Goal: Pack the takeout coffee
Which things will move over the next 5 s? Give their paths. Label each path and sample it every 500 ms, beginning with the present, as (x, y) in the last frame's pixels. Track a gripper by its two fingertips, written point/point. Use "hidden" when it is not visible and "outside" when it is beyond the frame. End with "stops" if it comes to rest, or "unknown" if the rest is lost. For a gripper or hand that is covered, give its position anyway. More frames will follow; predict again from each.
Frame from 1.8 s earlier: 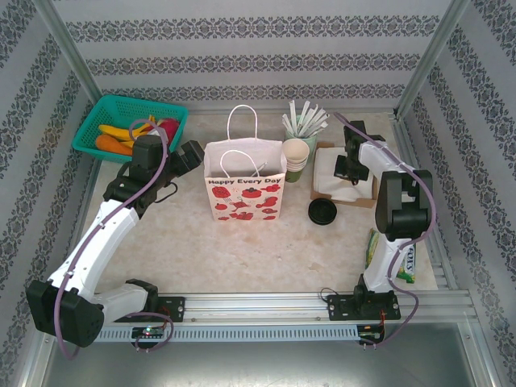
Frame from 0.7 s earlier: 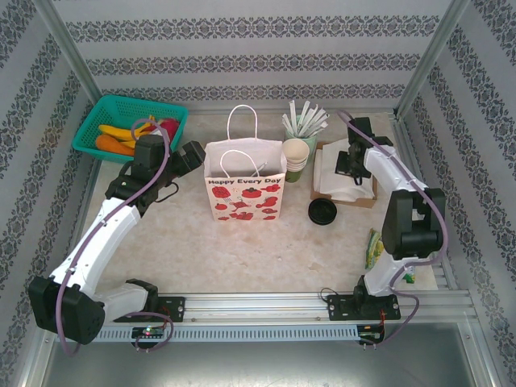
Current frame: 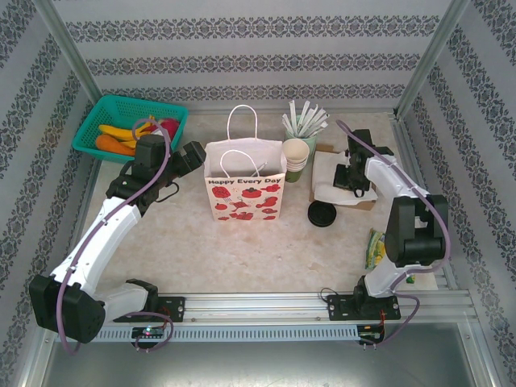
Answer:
white paper napkin: (344, 177) (344, 177) (343, 178) (342, 178) (342, 178) (341, 177) (336, 167) (328, 152) (321, 136) (274, 141) (256, 142)
robot's left gripper: (175, 164)/(200, 151) (175, 164)/(199, 151) (174, 164)/(199, 151) (172, 163)/(198, 151) (171, 163)/(197, 151) (171, 163)/(197, 151) (171, 164)/(197, 152) (171, 160)/(198, 151) (187, 129)/(213, 139) (230, 115)/(246, 146) (242, 108)/(253, 144)
robot's right gripper: (343, 186)/(344, 186) (337, 182)/(350, 184) (315, 203)/(333, 187) (318, 204)/(326, 188) (327, 184)/(327, 184) (341, 169)/(342, 168) (358, 152)/(359, 152) (364, 141)/(365, 141) (338, 119)/(339, 118) (265, 127)/(266, 126) (252, 129)/(252, 128)

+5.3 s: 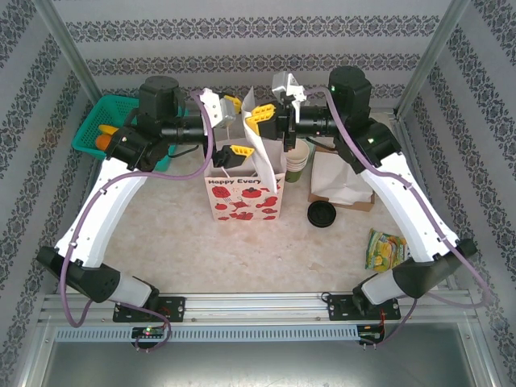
white paper napkin: (259, 140) (251, 139) (249, 137) (253, 135) (252, 135) (251, 135) (257, 135) (241, 150) (234, 149) (231, 159) (231, 173)
robot's left gripper: (246, 112)/(253, 150) (255, 110)/(260, 143) (255, 131)/(256, 144) (254, 137)/(254, 137) (253, 138)/(253, 139) (228, 143)/(232, 151) (202, 142)/(214, 152) (162, 150)/(194, 145) (184, 165)/(205, 157) (200, 166)/(208, 164) (203, 166)/(207, 165)
robot's right gripper: (248, 121)/(248, 121) (242, 116)/(242, 115) (259, 109)/(259, 109) (253, 137)/(258, 106) (249, 124)/(249, 123) (251, 118)/(252, 117) (257, 123)/(257, 122) (233, 140)/(233, 139) (222, 150)/(222, 149) (219, 159)/(220, 157) (216, 163)/(220, 156)

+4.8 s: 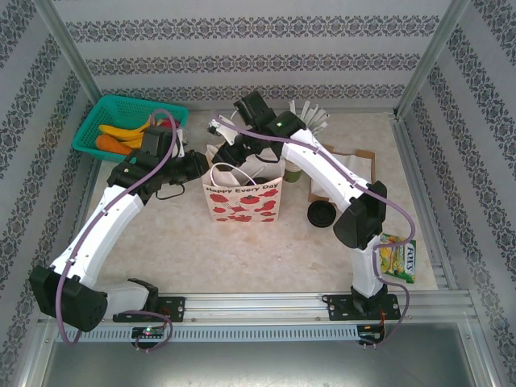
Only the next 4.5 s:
robot's left gripper: (203, 166)/(207, 165) (204, 166)/(207, 165) (206, 167)/(209, 166) (212, 167)/(215, 166) (215, 164)/(222, 161) (145, 155)/(167, 147) (118, 189)/(146, 176) (145, 183)/(171, 180) (152, 183)/(179, 183) (151, 182)/(178, 182)
robot's right gripper: (214, 164)/(219, 156) (220, 164)/(221, 161) (225, 166)/(231, 155) (261, 146)/(282, 123) (316, 127)/(348, 122) (358, 174)/(388, 181) (351, 184)/(378, 192) (340, 178)/(366, 182) (337, 173)/(363, 174) (334, 175)/(361, 175)

